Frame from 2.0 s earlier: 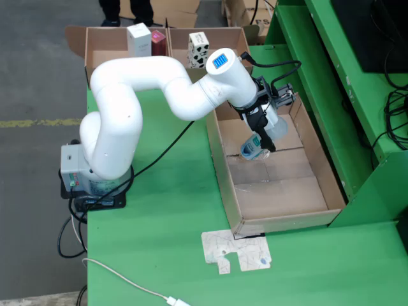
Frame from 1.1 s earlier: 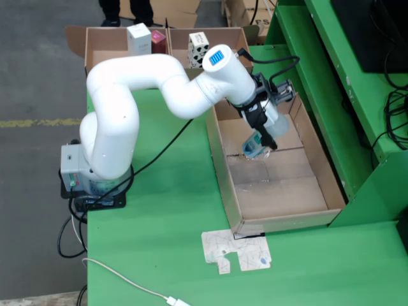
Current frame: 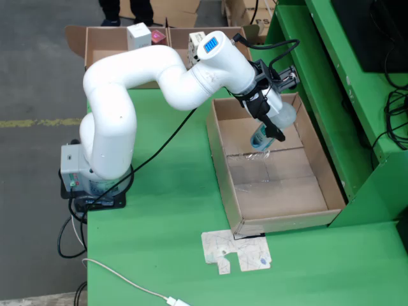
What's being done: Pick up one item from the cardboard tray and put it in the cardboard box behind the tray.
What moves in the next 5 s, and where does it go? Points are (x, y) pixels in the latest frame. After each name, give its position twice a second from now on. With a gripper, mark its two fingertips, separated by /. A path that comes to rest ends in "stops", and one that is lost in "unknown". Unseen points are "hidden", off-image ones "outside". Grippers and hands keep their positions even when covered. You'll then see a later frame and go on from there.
white and teal bottle with clear cap: (273, 126) (278, 122) (280, 121) (283, 120) (283, 120) (283, 131) (286, 141) (289, 150) (297, 122) (303, 93) (303, 71)
black two-finger gripper: (284, 140)/(286, 122) (289, 136)/(291, 118) (291, 135)/(293, 116) (293, 133)/(295, 114) (293, 134)/(295, 115) (293, 145)/(296, 127) (296, 154)/(300, 136) (300, 161)/(305, 143) (308, 134)/(310, 114) (314, 106)/(313, 84) (317, 84)/(313, 59)

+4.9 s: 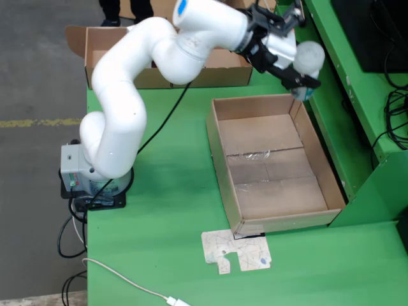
white and teal bottle with clear cap: (307, 71) (292, 71) (281, 79) (273, 90) (271, 84) (272, 76) (272, 71) (270, 67) (267, 64) (264, 55) (258, 49)
black two-finger gripper: (319, 84)/(316, 60) (307, 83)/(304, 59) (296, 91)/(293, 67) (289, 101)/(288, 79) (287, 95)/(285, 73) (287, 86)/(286, 65) (287, 80)/(285, 60) (284, 77)/(283, 57) (282, 73)/(281, 54) (279, 63)/(277, 44) (272, 56)/(271, 37)

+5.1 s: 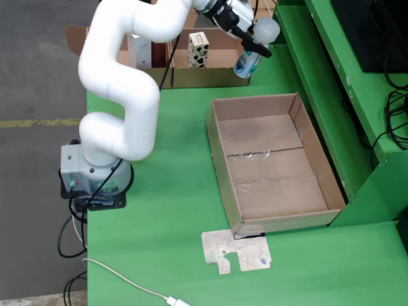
white and teal bottle with clear cap: (256, 48) (253, 43) (253, 43) (252, 42) (250, 36) (248, 31) (241, 29) (232, 20) (229, 11) (225, 7) (222, 3)
black two-finger gripper: (270, 55)/(269, 36) (266, 50)/(265, 31) (266, 50)/(264, 31) (265, 49)/(263, 30) (263, 43)/(261, 24) (262, 38)/(259, 19) (254, 35)/(251, 17) (246, 24)/(243, 7) (243, 15)/(239, 0) (241, 8)/(236, 0) outside

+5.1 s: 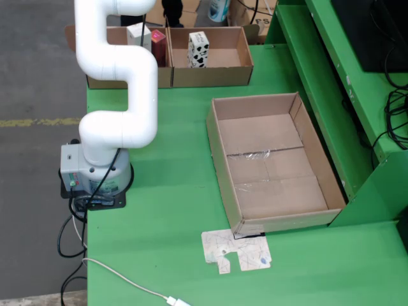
white and teal bottle with clear cap: (221, 2) (210, 1) hidden hidden hidden hidden hidden hidden (189, 4) stops

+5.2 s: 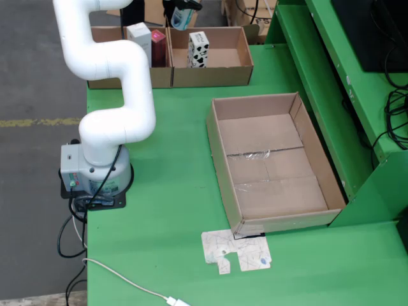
white and teal bottle with clear cap: (186, 6) (185, 7) (184, 9) (183, 12) (180, 14) (177, 14) (179, 13) (181, 15) (185, 24) (189, 28) (192, 32)
black two-finger gripper: (201, 7)/(196, 0) (200, 10)/(194, 0) (198, 14)/(194, 0) (196, 18)/(193, 1) (193, 20)/(190, 3) (190, 20)/(187, 2) (192, 19)/(188, 2) (193, 22)/(190, 4) (195, 33)/(194, 15) (200, 36)/(198, 19) (202, 40)/(201, 24)

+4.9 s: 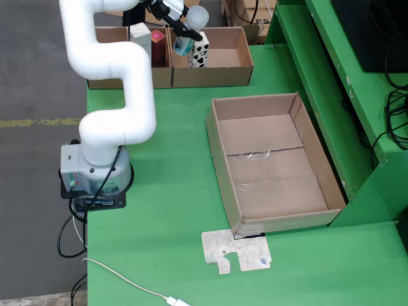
white and teal bottle with clear cap: (191, 31) (195, 38) (197, 41) (198, 40) (198, 40) (199, 39) (199, 39) (198, 36) (197, 33) (196, 29) (196, 28)
black two-finger gripper: (201, 39)/(200, 22) (207, 47)/(205, 30) (207, 50)/(207, 32) (208, 48)/(208, 32) (209, 48)/(209, 31) (209, 48)/(209, 31) (209, 47)/(209, 31) (209, 44)/(208, 27) (208, 41)/(207, 24) (207, 37)/(207, 20) (208, 36)/(207, 19)

